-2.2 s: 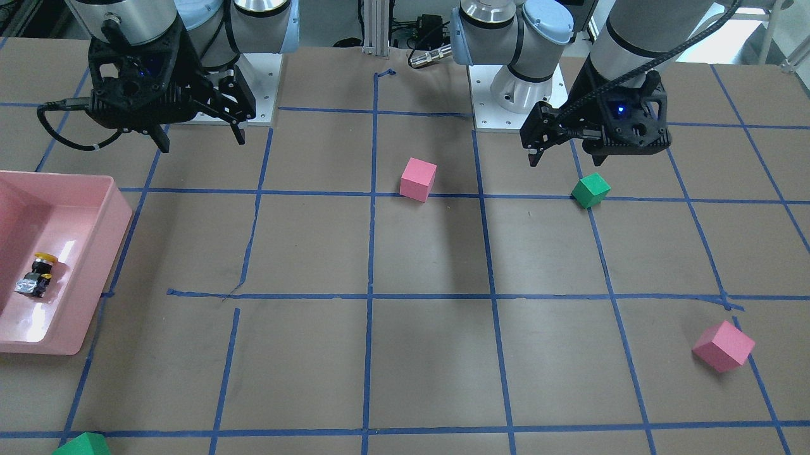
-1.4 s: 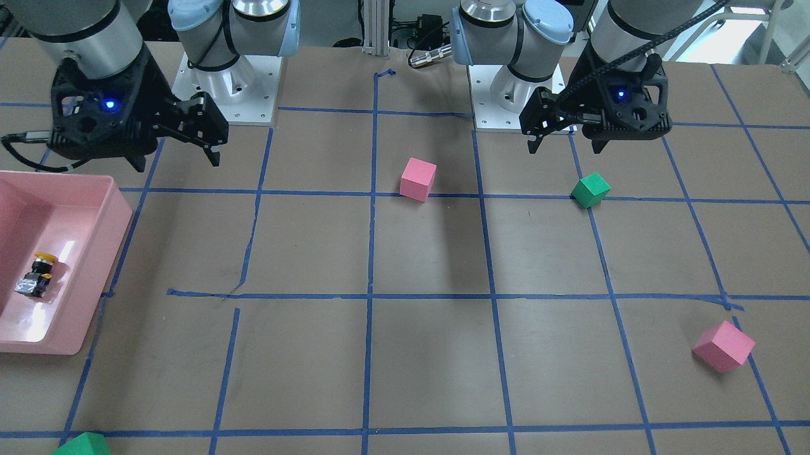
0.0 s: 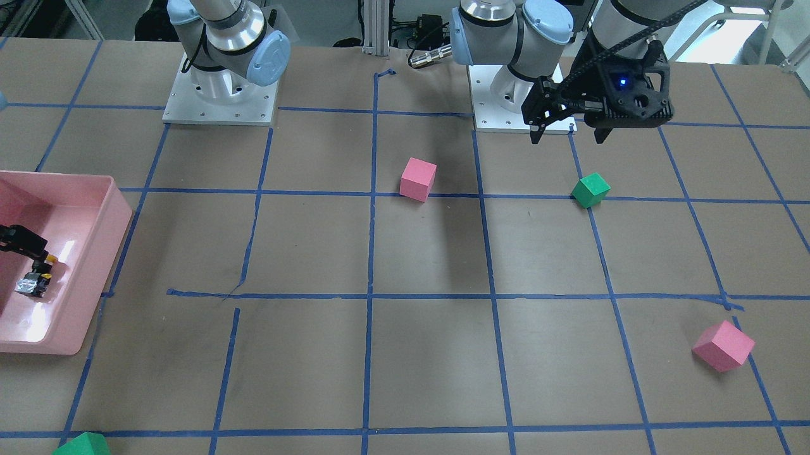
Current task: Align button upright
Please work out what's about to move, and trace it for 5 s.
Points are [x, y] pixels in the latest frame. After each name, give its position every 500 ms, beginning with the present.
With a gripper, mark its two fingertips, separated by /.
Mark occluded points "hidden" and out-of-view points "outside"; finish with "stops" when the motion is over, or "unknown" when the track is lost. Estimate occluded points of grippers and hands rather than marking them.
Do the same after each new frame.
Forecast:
robot's right gripper: [43, 258]/outside [46, 269]/outside [46, 273]/outside [51, 283]/[4, 276] [59, 287]/[12, 284] [59, 287]/[11, 285] [57, 288]/[8, 285] [66, 284]/[17, 284] [67, 284]/[18, 284] [66, 283]/[17, 282] [68, 290]/[20, 291]

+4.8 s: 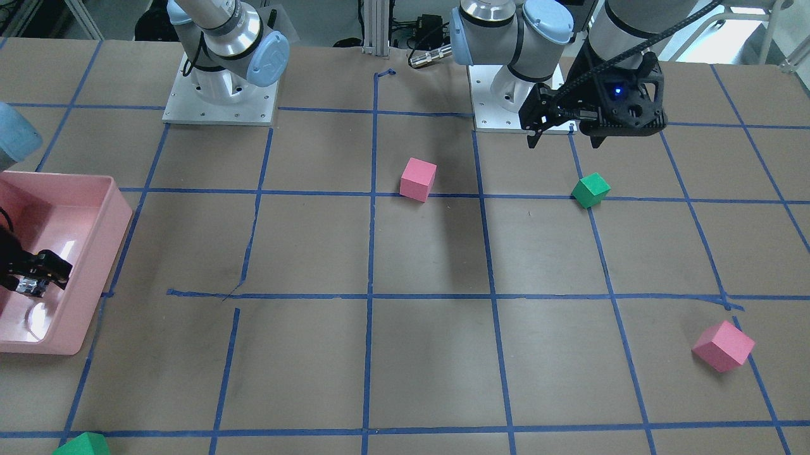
black push button with yellow cap: [37, 276] [37, 276] [37, 276] [37, 276] [37, 276] [37, 276] [37, 276] [34, 273] [26, 265] [19, 257] [61, 261]
robot's right gripper: [68, 286]/[19, 286] [69, 293]/[21, 294] [69, 293]/[21, 294] [57, 288]/[6, 289] [51, 282]/outside [52, 281]/outside [56, 283]/[4, 283] [56, 288]/[6, 288] [43, 291]/[20, 290] [30, 280]/[6, 280] [30, 266]/[1, 268]

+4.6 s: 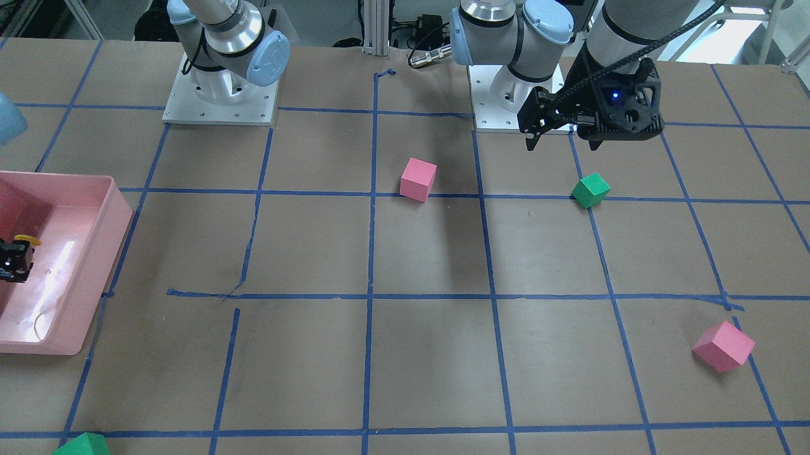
black push button with yellow cap: [18, 257] [67, 262] [138, 268] [254, 275] [369, 282] [386, 283] stops
robot's left gripper: [588, 146]/[531, 147] [588, 146]/[531, 148] [588, 148]/[531, 149] [588, 148]/[531, 149] [588, 148]/[531, 149] [588, 149]/[530, 150] [588, 149]/[530, 150] [589, 150]/[532, 151] [591, 163]/[534, 165] [520, 197]/[468, 197] [466, 241]/[418, 242]
robot's right gripper: [26, 276]/[1, 276] [37, 267]/[8, 270] [194, 277]/[168, 281] [354, 284]/[332, 287] [395, 287]/[375, 289] [394, 289]/[374, 291] [401, 286]/[368, 290] [379, 262]/[325, 267] [281, 187]/[217, 191] [243, 146]/[175, 146] [233, 150]/[164, 148]

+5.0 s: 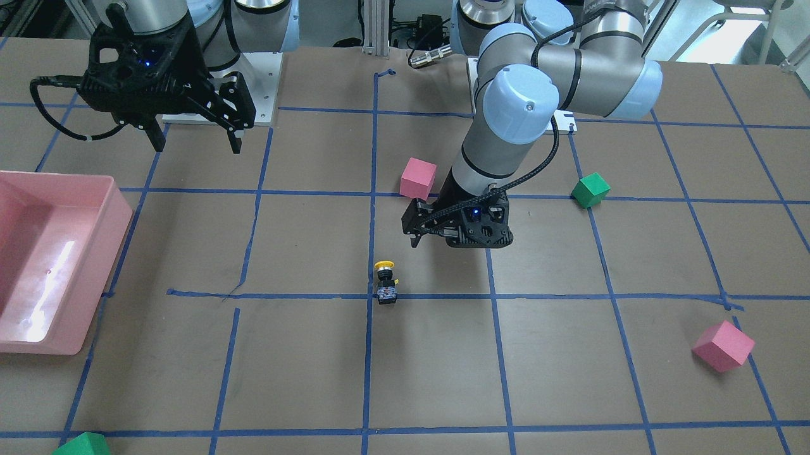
black push button with yellow cap: [386, 283] [386, 283] [386, 283] [386, 283] [386, 283] hidden hidden hidden [363, 251] stops
robot's left gripper: [468, 240]/[419, 240] [438, 255]/[394, 255] [419, 259]/[375, 260] [406, 266]/[364, 266] [401, 273]/[362, 273] [391, 270]/[373, 270] [384, 258]/[366, 261] [366, 249]/[352, 259] [358, 245]/[349, 258] [356, 235]/[349, 249] [356, 237]/[349, 252]

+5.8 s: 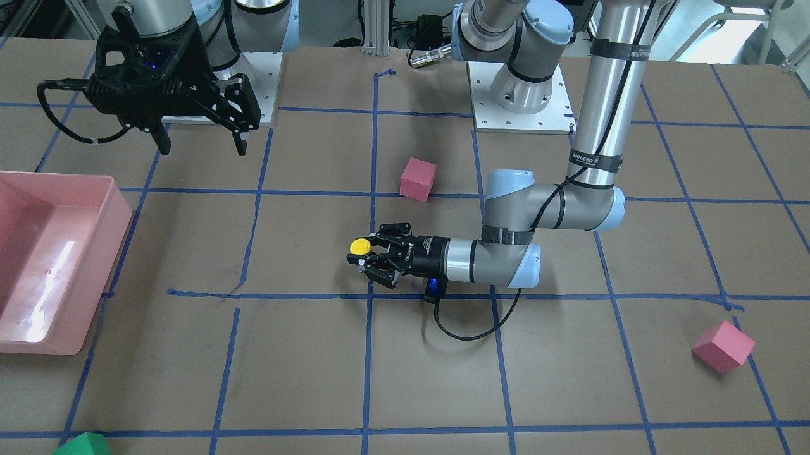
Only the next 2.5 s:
robot's left gripper: [354, 242]/[347, 257] [357, 241]/[348, 263] [371, 245]/[356, 276] [404, 253]/[386, 289] [492, 250]/[460, 278] [590, 195]/[537, 212]

